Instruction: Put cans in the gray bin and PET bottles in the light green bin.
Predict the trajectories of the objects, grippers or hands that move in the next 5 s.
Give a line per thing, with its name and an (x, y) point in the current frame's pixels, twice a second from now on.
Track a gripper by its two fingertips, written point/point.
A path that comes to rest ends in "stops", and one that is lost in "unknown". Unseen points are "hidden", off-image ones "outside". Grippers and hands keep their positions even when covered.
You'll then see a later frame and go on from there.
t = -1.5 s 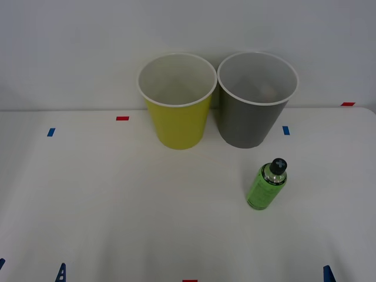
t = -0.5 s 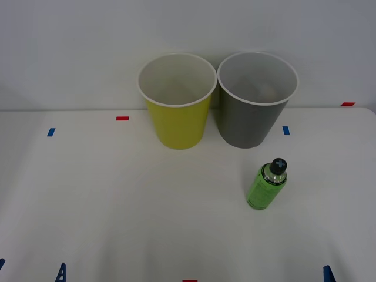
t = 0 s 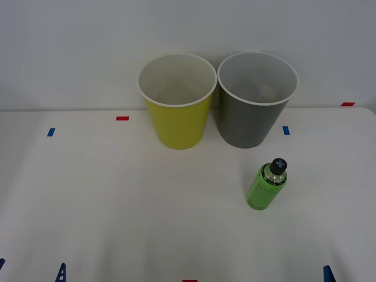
robot's right gripper: (330, 269)/outside (330, 269)/outside (330, 269)/outside (329, 268)/outside (317, 268)/(371, 265) (300, 259)/(349, 251) (279, 238)/(324, 226) (266, 217)/(309, 208) (256, 198)/(297, 191) (251, 181)/(291, 174) (249, 172)/(288, 166)

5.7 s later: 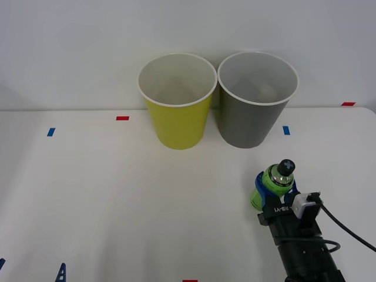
green PET bottle with black cap: (272, 186) (277, 181) (283, 162) (279, 131) (274, 97) (261, 67) (236, 22) (212, 7) (195, 5) (183, 3) (181, 14)
robot's right gripper: (267, 169)/(271, 168) (270, 165)/(275, 165) (279, 149)/(284, 148) (267, 112)/(273, 111) (267, 82)/(273, 82) (251, 49)/(257, 49) outside outside outside outside outside

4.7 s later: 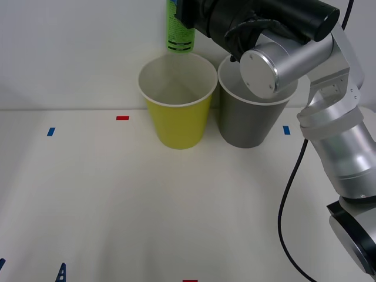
green PET bottle with black cap: (181, 2) (181, 20) (172, 108) (184, 100) (187, 100) (188, 100) (185, 100) (181, 99) (178, 99) stops
robot's right gripper: outside outside outside outside outside (222, 16)/(270, 0) (279, 53)/(332, 42) (299, 88)/(350, 84) (301, 112)/(349, 111) (306, 150)/(351, 149) (313, 170)/(360, 169)

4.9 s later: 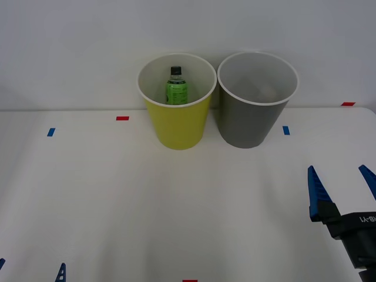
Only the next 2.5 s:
robot's right gripper: (313, 169)/(360, 168) (312, 182)/(359, 181) (320, 225)/(370, 224) (322, 250)/(373, 250) (321, 254)/(372, 254) (320, 254)/(371, 254)

